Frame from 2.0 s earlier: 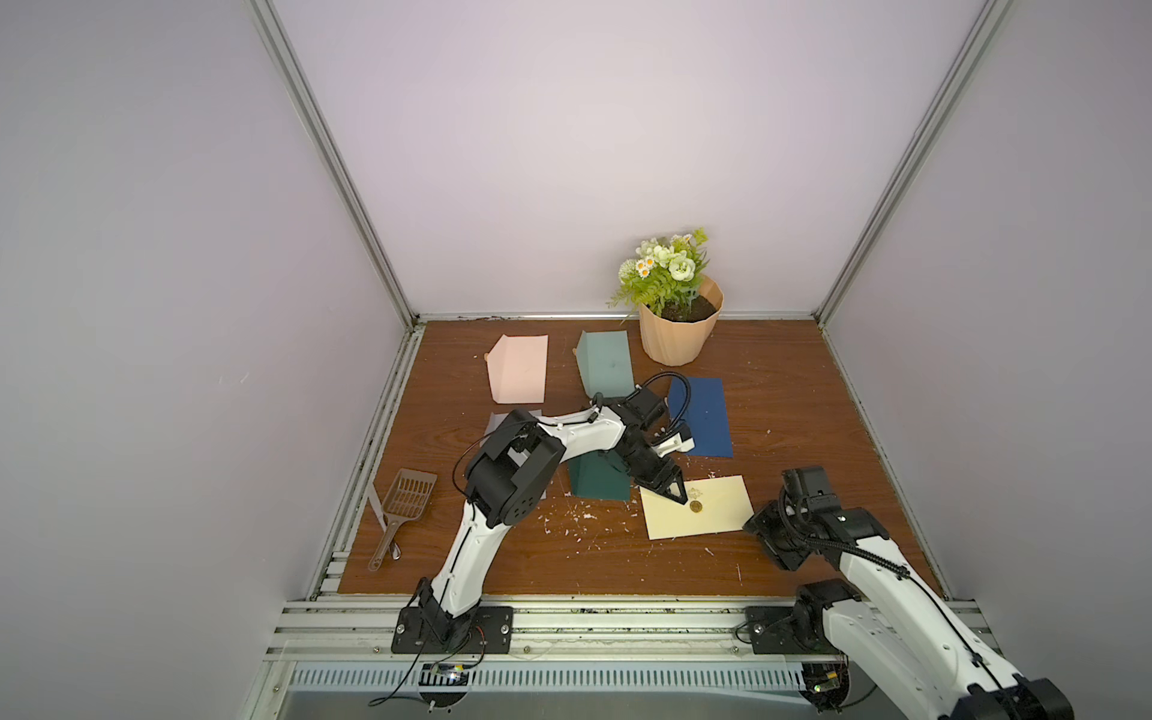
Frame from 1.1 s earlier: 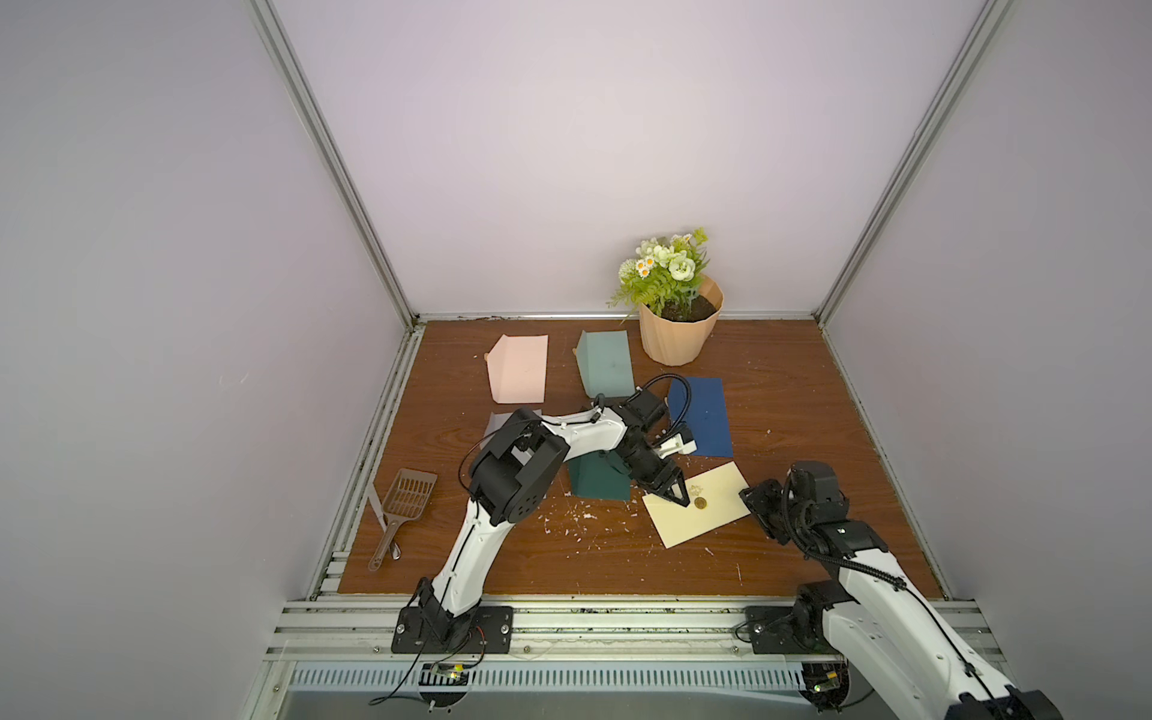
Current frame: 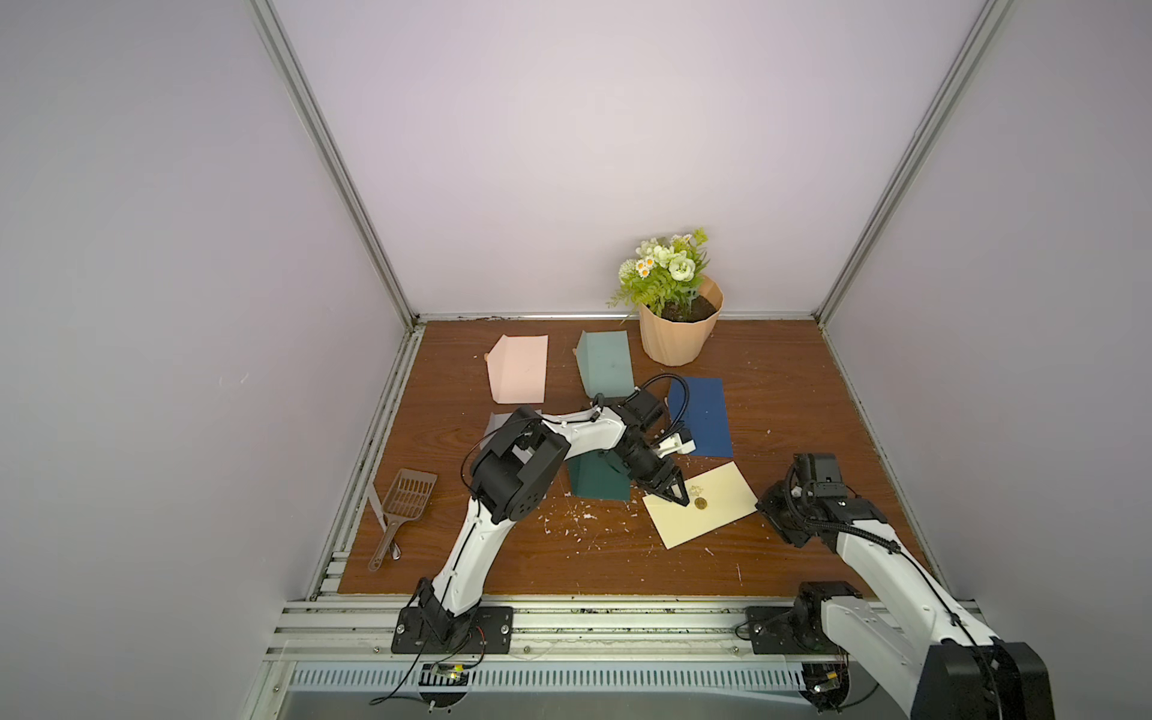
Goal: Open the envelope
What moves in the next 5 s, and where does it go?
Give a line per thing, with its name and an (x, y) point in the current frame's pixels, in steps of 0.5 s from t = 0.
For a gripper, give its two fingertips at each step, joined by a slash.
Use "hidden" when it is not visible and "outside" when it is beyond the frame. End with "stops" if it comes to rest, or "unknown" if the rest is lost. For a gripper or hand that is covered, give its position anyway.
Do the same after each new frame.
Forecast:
cream envelope with gold seal: (700, 504) (700, 502) (697, 497) (695, 493) (694, 486) (690, 447) (655, 386) (625, 351) (615, 341) stops
robot's left gripper: (675, 501)/(688, 505) (675, 501)/(688, 505) (675, 501)/(688, 504) (675, 502)/(687, 504) (676, 501)/(688, 503) (674, 431)/(690, 437) (613, 349)/(626, 350) (612, 328)/(613, 327) (606, 329)/(606, 329) stops
robot's right gripper: (758, 502)/(771, 517) (747, 489)/(756, 501) (729, 482)/(737, 492) (714, 480)/(719, 487) (710, 481)/(711, 482) (712, 435)/(712, 435) (672, 368)/(672, 368) (641, 335)/(641, 335) (631, 327)/(631, 330) (626, 317)/(626, 318) (622, 307)/(622, 307)

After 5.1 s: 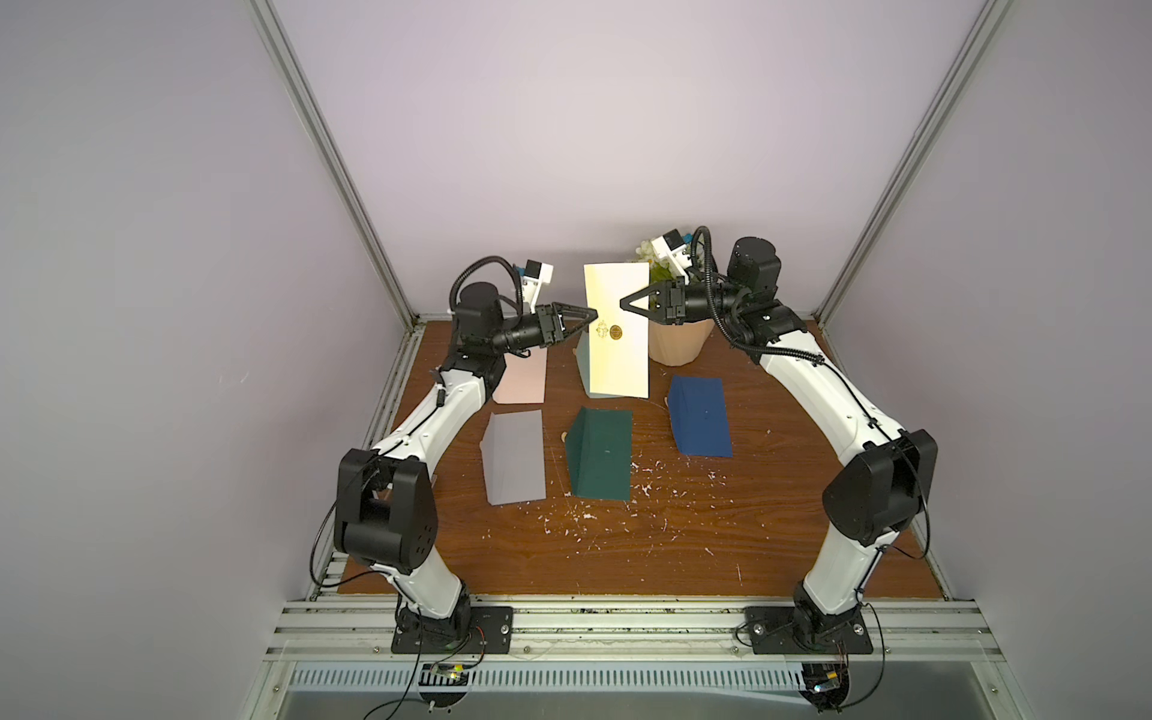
robot's left gripper: (592, 319)/(597, 316) (575, 309)/(606, 318) (575, 335)/(610, 349) (585, 337)/(620, 353) (590, 341)/(625, 354) (579, 325)/(617, 335) (574, 321)/(613, 331) (559, 322)/(599, 329) (528, 331)/(569, 333) (517, 337)/(561, 337) (522, 330)/(564, 330)

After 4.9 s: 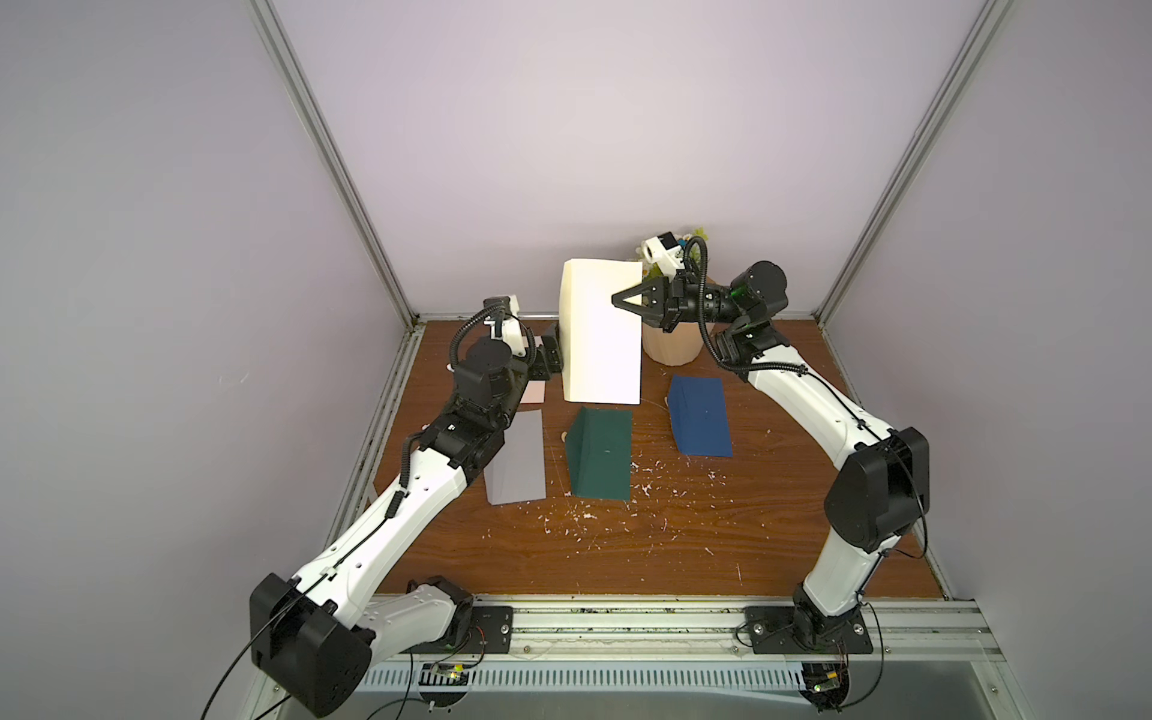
cream envelope with gold seal: (601, 331) (599, 347) (629, 407) (686, 447) (678, 435) (656, 418) (646, 404) (645, 400) (660, 381) (738, 391) (775, 418)
robot's left gripper: (516, 329)/(559, 328) (497, 335)/(544, 332) (451, 350)/(507, 342) (461, 350)/(511, 343) (587, 381)/(600, 378) (610, 378)/(620, 379) (616, 400)/(619, 400) (619, 395)/(619, 395) (626, 377)/(626, 377) (726, 382)/(726, 382) (763, 407)/(763, 407)
robot's right gripper: (615, 300)/(615, 300) (616, 314)/(616, 315) (636, 363)/(636, 364) (708, 413)/(709, 413) (691, 396)/(691, 397) (661, 386)/(662, 387) (657, 369)/(658, 370) (654, 367)/(659, 372) (694, 326)/(723, 335) (739, 298)/(774, 306) (726, 326)/(759, 333)

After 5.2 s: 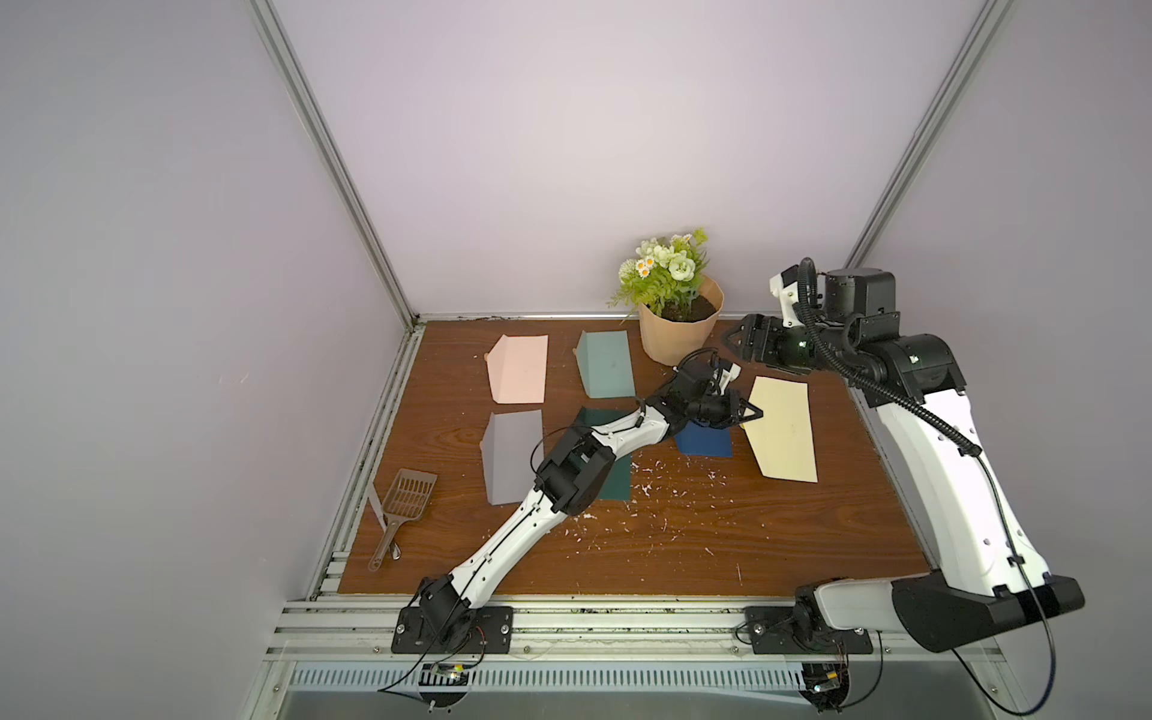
robot's left gripper: (766, 417)/(766, 417) (768, 419)/(778, 414) (740, 423)/(757, 419) (674, 350)/(705, 354) (444, 395)/(488, 381) (425, 447)/(469, 432) (446, 431)/(489, 425) (452, 422)/(495, 419) stops
robot's right gripper: (723, 334)/(754, 341) (724, 341)/(751, 348) (726, 348)/(753, 355) (706, 357)/(735, 363) (718, 406)/(760, 408) (736, 411)/(781, 411) (763, 423)/(809, 430) (752, 426)/(795, 429) stops

